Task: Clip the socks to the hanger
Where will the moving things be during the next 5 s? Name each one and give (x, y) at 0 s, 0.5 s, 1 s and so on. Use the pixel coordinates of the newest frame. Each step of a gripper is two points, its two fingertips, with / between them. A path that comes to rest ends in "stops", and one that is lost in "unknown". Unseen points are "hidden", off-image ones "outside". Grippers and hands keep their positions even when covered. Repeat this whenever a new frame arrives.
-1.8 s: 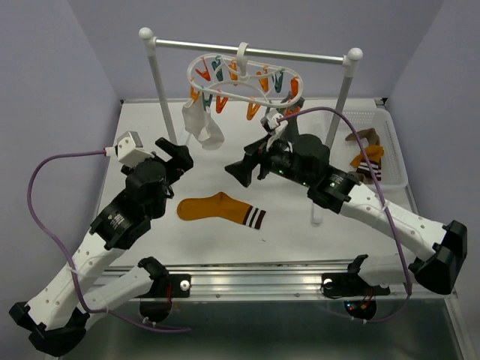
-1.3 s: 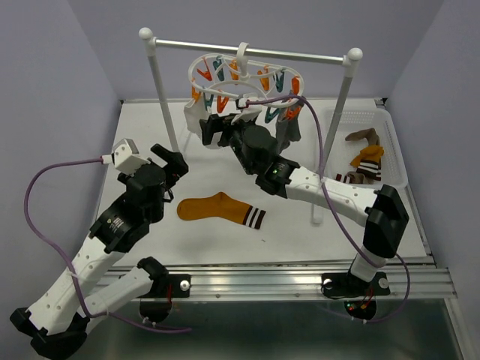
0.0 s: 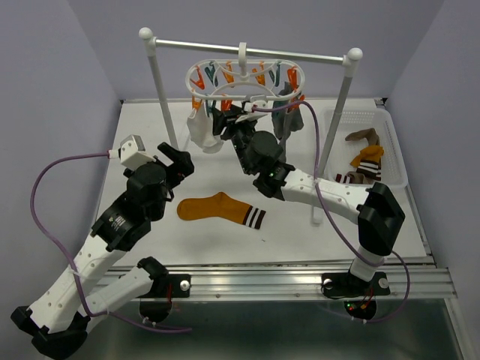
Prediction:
white oval clip hanger: (245, 81) (247, 79) (247, 79) (241, 83) (244, 83) (242, 81) (237, 79) (233, 76) stops
white socks: (204, 130) (210, 132) (211, 135) (204, 142) (215, 138) (214, 134) (209, 129) (203, 123) (200, 122) (203, 117) (203, 115)
gray socks: (287, 117) (286, 112) (284, 109) (279, 109) (285, 106) (281, 111) (275, 118) (270, 124) (275, 128) stops
white drying rack: (249, 109) (249, 109) (249, 109) (249, 109) (249, 109) (249, 109) (249, 107) (250, 104) (251, 103) stops
robot's left gripper: (164, 167)/(187, 153) (165, 168)/(188, 154) (165, 168)/(189, 154) (167, 163)/(190, 150) (190, 146)/(214, 136) (199, 140)/(224, 132) (187, 129)/(212, 119) (190, 127)/(216, 124) (201, 109)/(229, 122) (208, 93)/(237, 108) (206, 83)/(236, 97)
robot's right gripper: (212, 107)/(228, 104) (218, 108)/(231, 105) (219, 111)/(235, 107) (209, 125)/(234, 109) (243, 138)/(266, 113) (252, 108)/(270, 77) (250, 89)/(254, 79) (249, 87)/(253, 78) stops

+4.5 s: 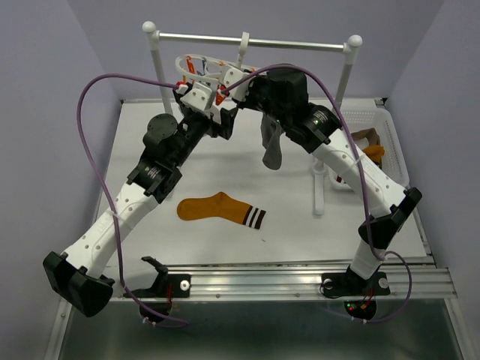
white socks: (203, 117) (203, 115) (206, 113) (208, 113) (204, 116) (205, 116) (202, 117) (203, 115) (199, 112) (203, 107) (202, 107)
robot's left gripper: (208, 93)/(237, 108) (206, 83)/(236, 97) (204, 78)/(232, 90) (209, 78)/(236, 91) (211, 89)/(239, 111) (210, 97)/(234, 123) (216, 97)/(238, 122) (214, 87)/(239, 110) (211, 79)/(236, 98) (216, 75)/(237, 90) (216, 72)/(234, 84)

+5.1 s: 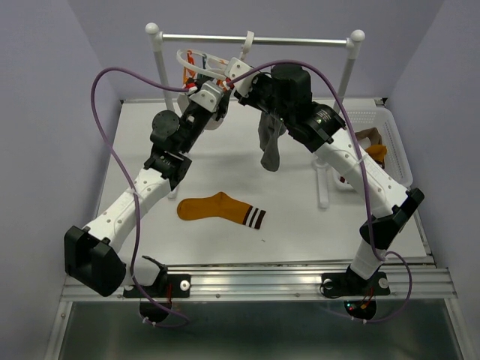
white oval clip hanger: (235, 72) (235, 72) (236, 72) (237, 72) (240, 71) (244, 69) stops
white socks: (202, 107) (204, 109) (205, 111) (205, 113) (207, 108) (209, 102) (206, 100) (198, 102) (198, 100) (199, 99) (224, 114)
gray socks: (271, 130) (273, 130) (274, 129) (276, 128) (279, 129) stops
robot's left gripper: (216, 73)/(233, 84) (221, 74)/(232, 81) (225, 75)/(236, 81) (224, 80)/(234, 83) (224, 80)/(234, 84) (225, 71)/(239, 77) (220, 69)/(238, 75) (210, 74)/(236, 81) (211, 75)/(238, 83) (205, 71)/(237, 81) (218, 76)/(247, 94)
robot's right gripper: (246, 86)/(250, 78) (246, 85)/(250, 78) (247, 86)/(251, 79) (248, 87)/(252, 80) (248, 88)/(252, 80) (256, 83)/(260, 76) stops

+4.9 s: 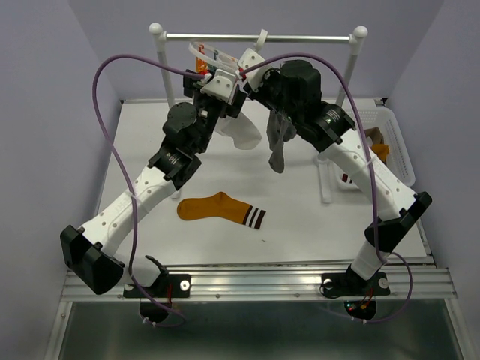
white socks: (226, 115) (219, 109) (213, 103) (208, 98) (200, 99) (205, 101) (202, 100) (207, 103) (206, 105) (214, 105) (212, 106)
robot's left gripper: (209, 72)/(240, 86) (228, 84)/(254, 104) (209, 111)/(238, 131) (234, 118)/(257, 139) (220, 98)/(249, 112) (222, 89)/(249, 102) (218, 85)/(245, 97) (217, 78)/(238, 88) (220, 75)/(237, 84) (225, 76)/(237, 84) (226, 77)/(237, 81)

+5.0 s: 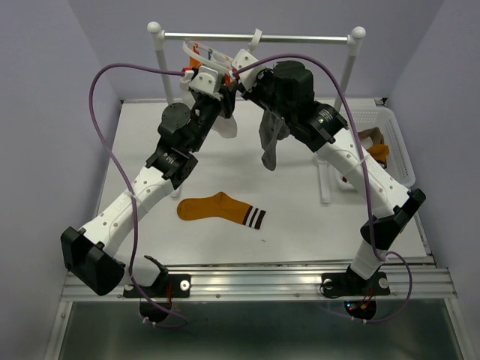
white oval clip hanger: (238, 68) (237, 68) (237, 68) (238, 68) (238, 68) (237, 68) (237, 68) (234, 70) (238, 73) (246, 81) (242, 85)
white socks: (212, 106) (209, 108) (205, 109) (206, 107) (212, 108) (211, 112) (211, 109) (208, 115) (210, 120) (218, 124) (207, 122)
gray socks: (274, 130) (273, 131) (273, 131) (274, 130) (274, 130) (273, 130) (272, 131) (269, 131) (273, 134) (294, 143) (280, 143)
white drying rack: (254, 95) (254, 95) (255, 95) (256, 95) (256, 95) (255, 95) (255, 95) (254, 97) (255, 99) (257, 103) (261, 112)
robot's left gripper: (226, 77)/(237, 81) (226, 80)/(236, 84) (227, 74)/(250, 93) (231, 75)/(242, 85) (230, 76)/(240, 84) (229, 75)/(244, 86) (230, 74)/(241, 82) (228, 78)/(229, 78) (228, 85)/(231, 87) (226, 89)/(229, 90) (223, 90)/(227, 91)
robot's right gripper: (248, 85)/(253, 78) (246, 85)/(251, 79) (247, 86)/(252, 79) (249, 85)/(253, 78) (249, 85)/(254, 78) (248, 86)/(253, 79) (248, 86)/(253, 79) (248, 86)/(253, 80) (241, 108)/(258, 82) (255, 126)/(269, 93) (264, 149)/(279, 117)

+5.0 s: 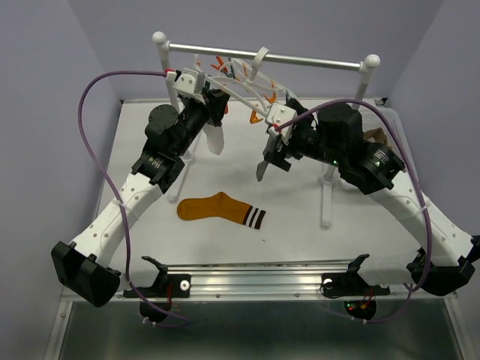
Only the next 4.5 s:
orange sock with striped cuff: (222, 209) (222, 209) (222, 209) (222, 209) (222, 209) (220, 209) (224, 209) (243, 207) stops
white oval clip hanger: (241, 85) (242, 85) (240, 87) (236, 88) (237, 87) (239, 87) (238, 87) (237, 87) (232, 87) (232, 87)
white socks: (207, 122) (209, 121) (212, 122) (196, 130) (205, 128) (202, 129) (206, 129) (201, 130) stops
gray socks: (279, 143) (287, 146) (280, 146) (277, 142) (280, 137) (283, 134) (281, 134) (281, 133) (275, 136) (275, 135)
robot's left gripper: (223, 90)/(227, 91) (220, 89)/(224, 90) (217, 90)/(221, 90) (211, 94)/(215, 94) (213, 95)/(217, 95) stops
robot's right gripper: (264, 151)/(278, 119) (267, 106)/(292, 74) (254, 182)/(269, 153) (257, 216)/(275, 201) (258, 231)/(280, 222) (240, 229)/(258, 220) (264, 217)/(267, 216) (268, 203)/(286, 195) (269, 198)/(287, 204) (277, 204)/(292, 215)

